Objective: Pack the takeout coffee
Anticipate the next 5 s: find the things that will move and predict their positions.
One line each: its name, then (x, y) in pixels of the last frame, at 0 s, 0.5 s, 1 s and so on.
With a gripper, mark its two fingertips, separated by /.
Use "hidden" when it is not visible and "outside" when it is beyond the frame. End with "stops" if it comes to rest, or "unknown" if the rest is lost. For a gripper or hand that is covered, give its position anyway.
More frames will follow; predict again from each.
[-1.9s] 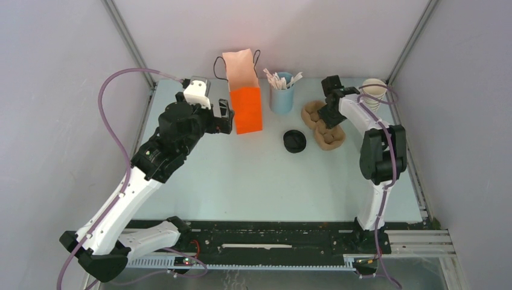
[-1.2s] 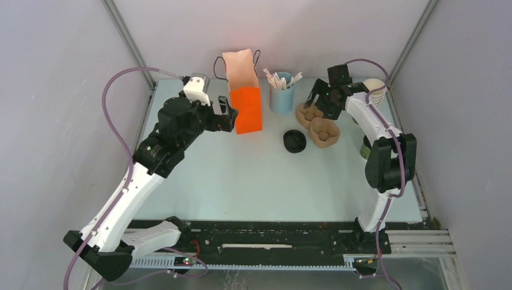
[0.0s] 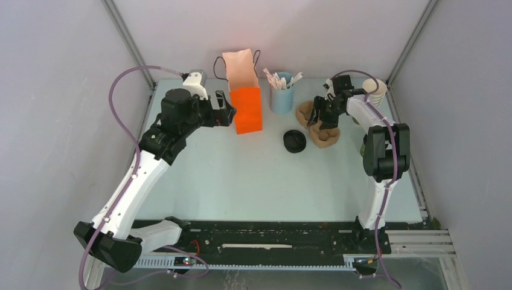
robot's left gripper: (212, 108)/(234, 109) (212, 108)/(235, 109) (212, 108)/(235, 109) (220, 110)/(243, 112) (275, 131)/(291, 134) (291, 130)/(303, 130) (286, 126)/(297, 124) (284, 128)/(296, 127) (285, 129)/(296, 128) (285, 131)/(296, 130) (288, 135)/(299, 132)
robot's right gripper: (308, 125)/(320, 128) (309, 126)/(318, 128) (312, 127)/(313, 127) (313, 126)/(313, 126) (319, 123)/(319, 123) (308, 125)/(315, 127) (306, 129)/(313, 129) stops

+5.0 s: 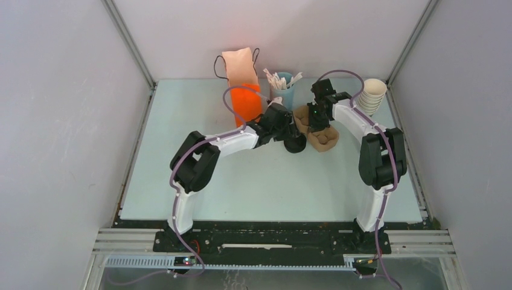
brown pulp cup carrier: (315, 128) (315, 127) (316, 123) (318, 116) (321, 115) (311, 131) (271, 157) (272, 155) (271, 156) (269, 156) (263, 151)
robot's left gripper: (288, 135)/(299, 132) (289, 131)/(301, 126) (288, 131)/(301, 126) (288, 132)/(301, 127) (287, 134)/(305, 131) (271, 122)/(291, 124) (244, 153)/(256, 154) (228, 151)/(244, 152) (241, 153)/(247, 153) (247, 148)/(247, 148) (243, 142)/(243, 142)
robot's right gripper: (310, 131)/(310, 131) (312, 128)/(312, 128) (311, 129)/(311, 129) (315, 123)/(315, 123) (327, 119)/(327, 119) (306, 145)/(306, 145) (280, 166)/(280, 166) (280, 167)/(280, 167) (277, 168)/(277, 168) (271, 173)/(283, 164) (259, 153)/(275, 156)

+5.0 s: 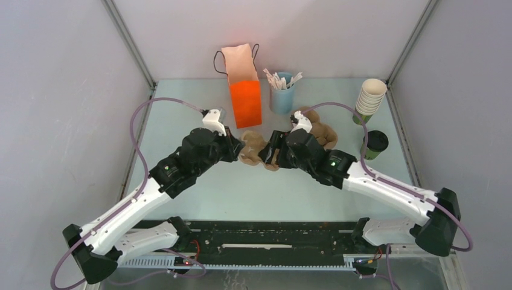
orange paper bag: (242, 86) (242, 86) (242, 86) (242, 86) (242, 86) (242, 86) (243, 86) (245, 97) (251, 143) (255, 151) (256, 154)
brown pulp cup carrier: (263, 151) (262, 149) (262, 149) (262, 149) (272, 153) (290, 160) (305, 167) (308, 172) (296, 170) (282, 156) (275, 141)
robot's left gripper: (243, 143)/(243, 143) (242, 142)/(242, 142) (242, 143)/(242, 143) (242, 143)/(242, 143) (220, 140)/(241, 141) (198, 71)/(220, 62) (212, 59)/(221, 55) (226, 71)/(226, 71) (237, 128)/(237, 128) (243, 137)/(243, 137) (247, 137)/(247, 137)
robot's right gripper: (260, 153)/(277, 156) (254, 149)/(269, 153) (254, 148)/(269, 152) (255, 148)/(266, 150) (263, 152)/(273, 153) (290, 156)/(299, 153) (305, 164)/(313, 160) (308, 170)/(315, 164) (300, 168)/(304, 158) (275, 148)/(276, 138) (275, 137)/(275, 131)

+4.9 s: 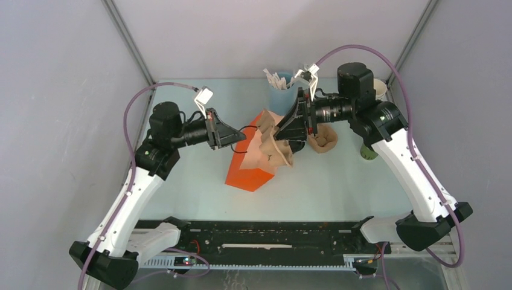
orange paper bag: (255, 153) (263, 161) (263, 162) (260, 163) (260, 163) (260, 163) (259, 163) (258, 162) (259, 163) (251, 167) (238, 168)
brown pulp cup carrier: (274, 139) (285, 157) (286, 163) (281, 157) (282, 155) (283, 157) (283, 160) (286, 155) (284, 155) (281, 161) (274, 170)
robot's left gripper: (246, 136)/(246, 136) (255, 138)/(255, 138) (257, 139)/(257, 139) (263, 143)/(263, 143) (263, 143)/(263, 143) (263, 143)/(263, 143) (263, 143)/(263, 143) (263, 143)/(263, 143) (263, 143)/(263, 143) (263, 136)/(263, 136) (264, 133)/(264, 133)
robot's right gripper: (274, 136)/(275, 129) (285, 156)/(286, 149) (286, 162)/(288, 156) (279, 156)/(282, 150) (283, 154)/(286, 148) (285, 153)/(290, 146) (282, 154)/(287, 146) (285, 150)/(291, 142) (286, 145)/(292, 137) (280, 154)/(286, 146) (268, 164)/(275, 156)

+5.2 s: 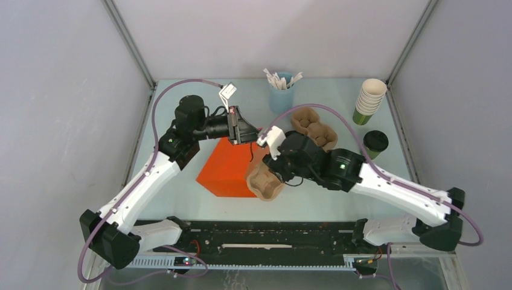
orange paper bag: (235, 168) (241, 168) (250, 167) (265, 161) (273, 163) (278, 161) (273, 166) (270, 174) (270, 177) stops
brown pulp cup carrier: (271, 173) (273, 174) (275, 172) (275, 163) (277, 165) (279, 164) (274, 169) (271, 173) stops
robot's left gripper: (266, 137)/(266, 137) (264, 148)/(264, 148) (263, 149)/(263, 149) (263, 146)/(263, 146) (264, 142)/(264, 142) (264, 135)/(264, 135) (261, 134)/(261, 134) (257, 134)/(257, 134) (258, 132)/(258, 132) (255, 131)/(255, 131) (253, 130)/(253, 130)

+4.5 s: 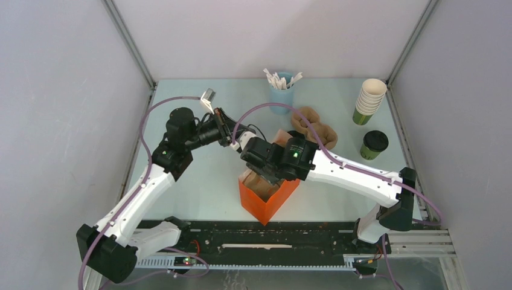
orange paper bag: (270, 179) (272, 180) (273, 181) (273, 182) (273, 181) (272, 181) (266, 172) (252, 161) (245, 156) stops
brown pulp cup carrier: (270, 176) (271, 177) (272, 177) (273, 178) (274, 179) (275, 181) (268, 175) (254, 166) (246, 163) stops
robot's left gripper: (255, 132)/(255, 132) (253, 130)/(253, 130) (253, 131)/(253, 131) (253, 131)/(253, 131) (253, 131)/(253, 131) (254, 132)/(254, 132) (247, 133)/(247, 133) (246, 130)/(246, 130) (245, 133)/(245, 133) (232, 125)/(232, 125) (207, 111)/(207, 111)
robot's right gripper: (271, 173)/(276, 165) (270, 172)/(276, 164) (274, 175)/(279, 167) (274, 176)/(279, 167) (269, 178)/(278, 163) (266, 167)/(279, 152) (310, 129)/(332, 123) (300, 140)/(324, 140) (267, 150)/(284, 158) (255, 134)/(255, 134) (282, 104)/(282, 104)

